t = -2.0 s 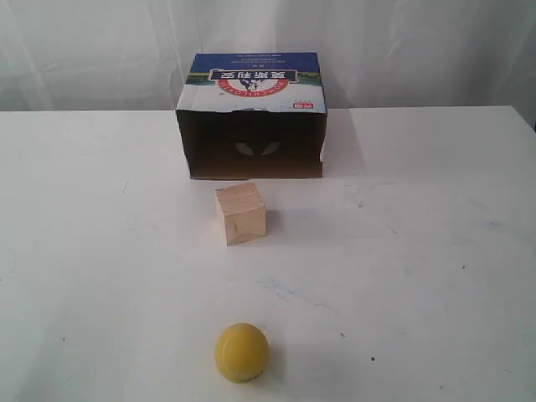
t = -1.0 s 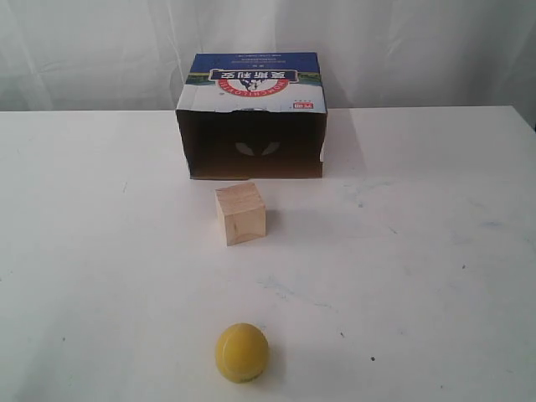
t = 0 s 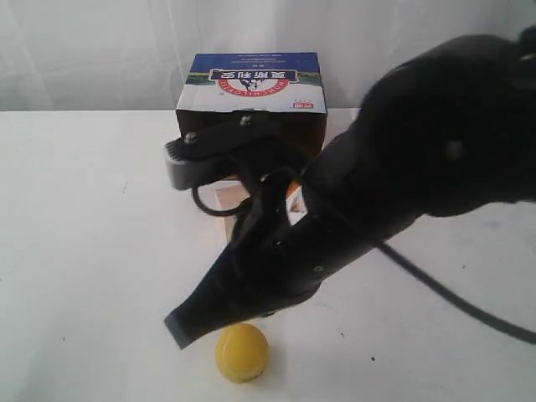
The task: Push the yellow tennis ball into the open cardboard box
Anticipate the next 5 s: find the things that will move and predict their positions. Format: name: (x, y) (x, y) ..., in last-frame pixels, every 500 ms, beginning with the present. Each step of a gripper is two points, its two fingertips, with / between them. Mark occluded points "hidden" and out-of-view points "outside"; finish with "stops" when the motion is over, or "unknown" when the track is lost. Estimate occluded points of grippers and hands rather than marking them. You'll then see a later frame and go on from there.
yellow tennis ball: (242, 353) (242, 353) (244, 352) (253, 344) (277, 331) (304, 309) (328, 282) (344, 249) (341, 227) (338, 222) (329, 216)
robot's right gripper: (244, 288)/(244, 288) (213, 344)/(213, 344) (222, 356)/(222, 356) (254, 327)/(254, 327) (297, 302)/(297, 302) (299, 265)/(299, 265) (316, 290)/(316, 290) (349, 212)/(349, 212) (361, 214)/(361, 214) (352, 210)/(352, 210) (336, 185)/(336, 185)

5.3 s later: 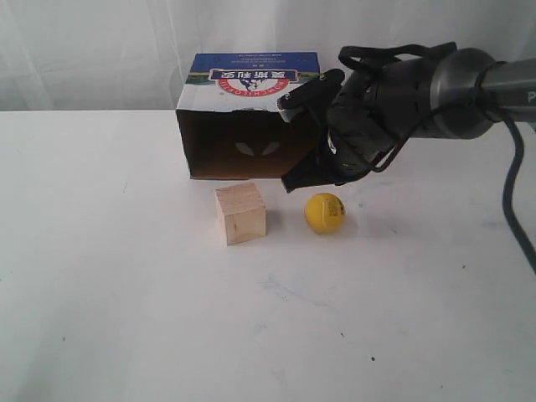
yellow tennis ball: (324, 213) (314, 202) (299, 167) (282, 127) (274, 115) (267, 110) stops
robot's right gripper: (340, 171)/(340, 171) (323, 231)/(323, 231) (311, 166)/(311, 166) (329, 123)/(329, 123) (348, 212)/(348, 212) (351, 235)/(352, 235) (363, 250)/(363, 250) (460, 265)/(460, 265) outside outside outside

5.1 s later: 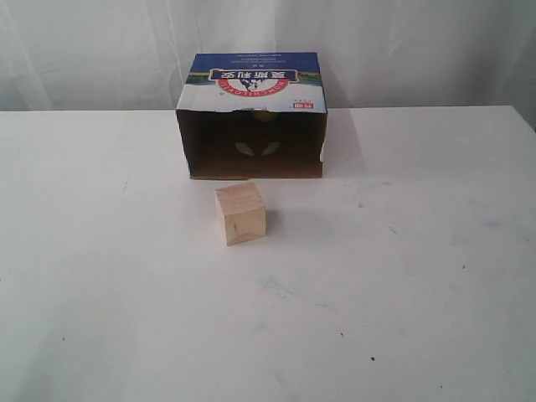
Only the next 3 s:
yellow tennis ball: (265, 109) (265, 109) (265, 110) (255, 111) (232, 116) (213, 124) (237, 126)

